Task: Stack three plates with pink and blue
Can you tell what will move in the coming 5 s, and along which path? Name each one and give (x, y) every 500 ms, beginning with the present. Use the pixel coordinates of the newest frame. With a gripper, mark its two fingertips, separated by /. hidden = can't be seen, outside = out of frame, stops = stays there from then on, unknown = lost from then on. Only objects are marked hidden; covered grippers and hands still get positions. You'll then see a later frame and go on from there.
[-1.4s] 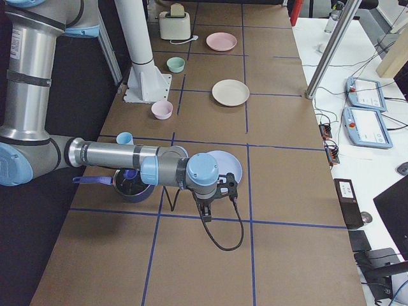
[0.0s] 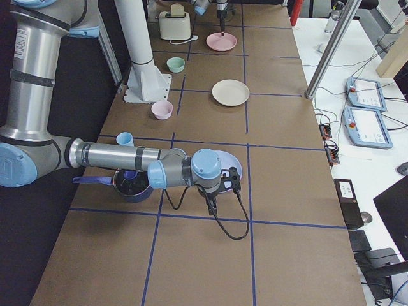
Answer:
pink plate: (221, 41) (222, 42) (224, 52) (228, 68) (231, 83) (231, 88) (231, 91) stops
left gripper: (210, 215)/(215, 214) (210, 215)/(215, 214) (210, 215)/(215, 214) (210, 215)/(215, 215) (209, 215)/(215, 215) (209, 215)/(215, 214) (210, 214)/(215, 214) (210, 214)/(215, 213) (208, 210)/(213, 210) (204, 206)/(210, 206) (207, 202)/(212, 202)
right gripper: (222, 35)/(224, 35) (221, 35)/(223, 35) (222, 43)/(224, 43) (223, 57)/(226, 57) (225, 71)/(228, 71) (226, 61)/(228, 61) (226, 46)/(229, 46) outside outside outside outside

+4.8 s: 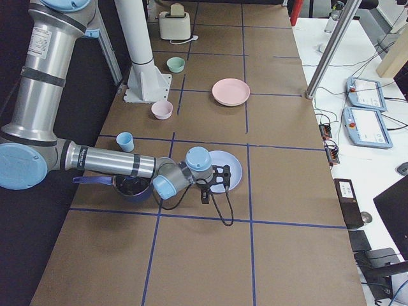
light blue plate: (220, 171) (220, 171) (220, 166) (220, 157) (221, 147) (222, 127) (224, 107) (225, 87) (228, 89) stops
left gripper: (203, 203)/(208, 203) (210, 200)/(216, 200) (215, 192)/(220, 193) (217, 182)/(222, 183) (219, 171)/(223, 171) (218, 147)/(222, 148) (218, 123)/(222, 124) (218, 100)/(221, 100) (222, 105)/(226, 105) (225, 125)/(230, 125) (226, 174)/(232, 174)

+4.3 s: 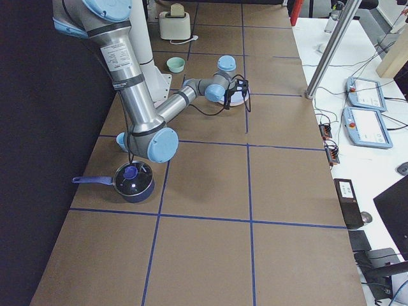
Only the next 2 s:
left gripper: (225, 108)/(229, 109) (226, 158)/(231, 158) (227, 206)/(234, 205) (219, 216)/(226, 215) (215, 222)/(221, 222)

